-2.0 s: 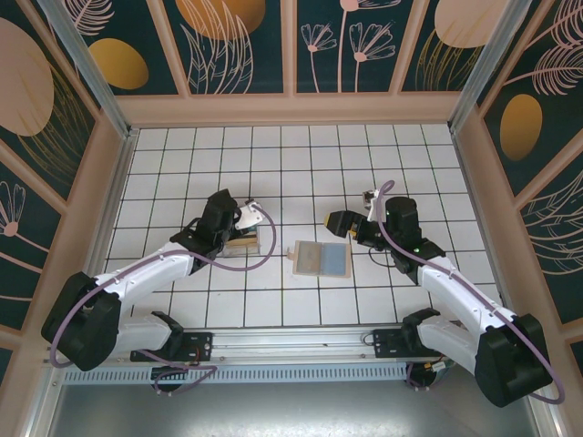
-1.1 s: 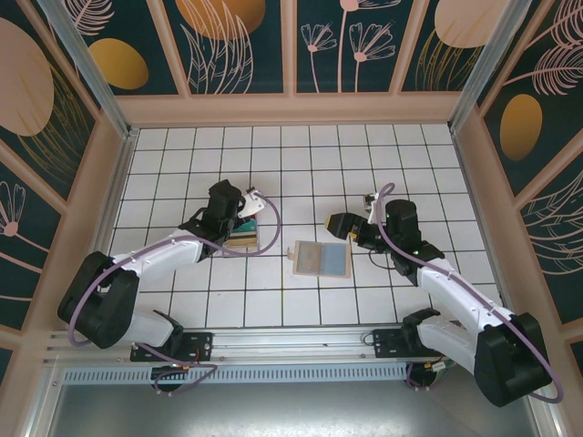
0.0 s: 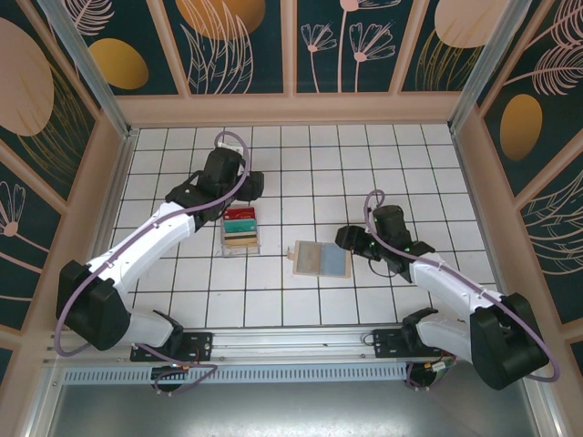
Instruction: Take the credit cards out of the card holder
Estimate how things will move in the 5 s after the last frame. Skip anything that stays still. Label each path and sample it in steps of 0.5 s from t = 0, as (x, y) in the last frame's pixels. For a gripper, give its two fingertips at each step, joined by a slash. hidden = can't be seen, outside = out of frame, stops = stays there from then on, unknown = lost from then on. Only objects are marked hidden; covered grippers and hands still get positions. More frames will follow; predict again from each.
robot's left gripper: (231, 173)/(257, 175) (272, 218)/(291, 215) (292, 247)/(306, 246) (298, 254)/(311, 253) (301, 258)/(314, 258) (305, 259)/(322, 259) (310, 260)/(328, 261) (310, 258)/(336, 260) (298, 252)/(314, 254) (298, 261)/(303, 262) (300, 261)/(303, 262)
robot's right gripper: (339, 232)/(352, 236) (345, 256)/(354, 258) (346, 258)/(352, 260) (346, 258)/(352, 260) (346, 258)/(352, 260) (346, 258)/(352, 260) (346, 258)/(352, 260) (343, 256)/(352, 259) (341, 250)/(351, 254) (337, 241)/(345, 244) (322, 247)/(325, 249)

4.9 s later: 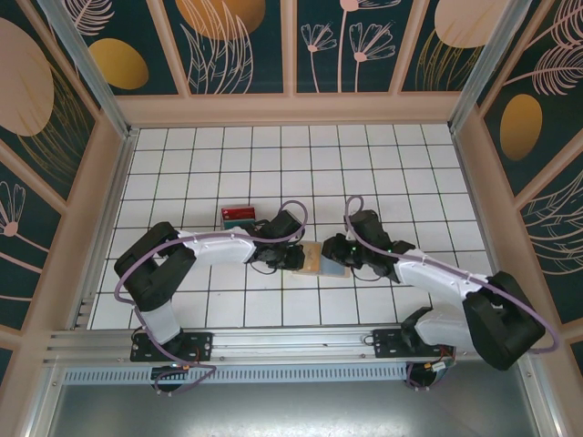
robot's right gripper: (323, 245)/(327, 246) (320, 257)/(322, 258) (318, 258)/(320, 259) (318, 258)/(320, 259) (324, 257)/(324, 258) (325, 258)/(328, 259) (320, 258)/(323, 259) stops

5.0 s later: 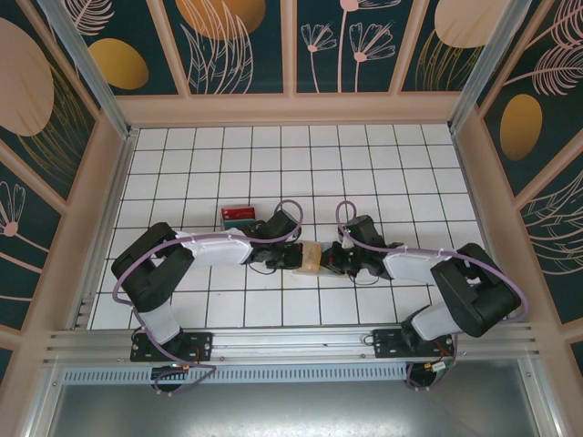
orange credit card: (311, 257) (318, 258) (319, 257) (328, 256) (336, 247) (331, 234) (322, 223) (321, 221) (307, 226) (281, 226) hidden
robot's left gripper: (300, 261)/(301, 261) (300, 261)/(301, 261) (300, 261)/(301, 261) (301, 260)/(302, 261) (298, 254)/(311, 254) (304, 222)/(314, 218) (312, 220)/(318, 217) (314, 217)/(315, 216) (302, 220)/(303, 220) (269, 220)/(270, 220) (241, 234)/(241, 235)
robot's right gripper: (320, 258)/(320, 258) (327, 259)/(330, 260) (326, 257)/(327, 257) (339, 255)/(339, 255) (345, 251)/(345, 251) (336, 230)/(337, 230) (330, 221)/(330, 221) (331, 222)/(331, 222) (329, 224)/(341, 228) (326, 216)/(347, 221) (326, 214)/(349, 216)

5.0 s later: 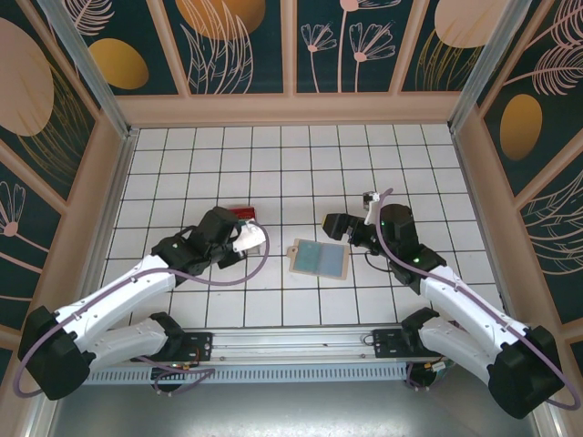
robot's left gripper: (241, 234)/(242, 235) (237, 236)/(237, 237) (242, 238)/(242, 238) (241, 240)/(241, 241) (239, 226)/(243, 239) (245, 187)/(267, 210) (269, 190)/(289, 195) (290, 228)/(307, 227) (298, 251)/(314, 251) (297, 256)/(313, 256) (301, 257)/(317, 258)
robot's right gripper: (326, 214)/(349, 216) (326, 215)/(350, 218) (325, 216)/(349, 219) (325, 218)/(349, 221) (325, 216)/(349, 219) (325, 220)/(349, 224) (345, 248)/(348, 249) (350, 262)/(350, 262) stops

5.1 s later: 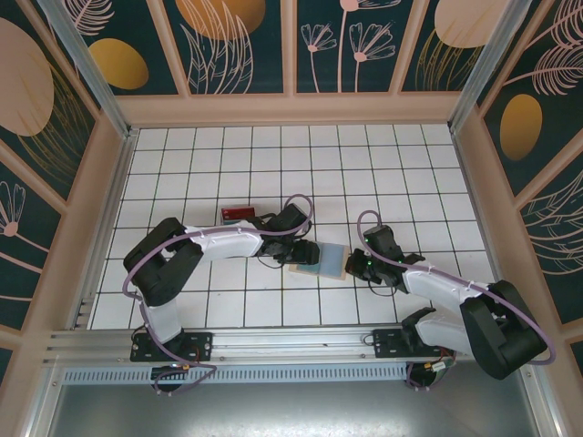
robot's left gripper: (301, 258)/(318, 258) (304, 259)/(323, 260) (306, 259)/(326, 260) (313, 256)/(333, 258) (333, 252)/(349, 254) (303, 248)/(311, 249) (298, 254)/(303, 254) stops
robot's right gripper: (349, 262)/(350, 262) (349, 262)/(350, 262) (349, 262)/(350, 262) (349, 262)/(350, 262) (350, 261)/(350, 261) (345, 251)/(345, 251) (324, 250)/(325, 251) (319, 254)/(321, 255) (317, 255)/(319, 256) (317, 255)/(317, 255) (328, 255)/(328, 255)

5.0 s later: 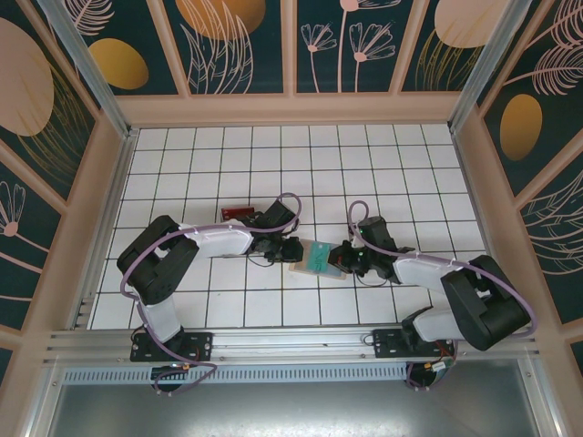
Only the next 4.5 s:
teal credit card: (318, 257) (318, 257) (330, 252) (335, 241) (326, 233) (321, 229) (316, 226) hidden hidden (240, 225)
robot's left gripper: (298, 256)/(302, 256) (298, 256)/(303, 256) (297, 256)/(304, 256) (310, 227)/(320, 224) (318, 226)/(324, 222) (322, 223)/(322, 222) (313, 220)/(313, 220) (269, 207)/(270, 207) (247, 222)/(247, 222) (242, 231)/(242, 231)
robot's right gripper: (328, 255)/(328, 255) (326, 254)/(327, 255) (342, 250)/(342, 250) (344, 239)/(344, 239) (337, 228)/(337, 228) (338, 226)/(338, 226) (334, 226)/(346, 232) (329, 220)/(346, 223) stops

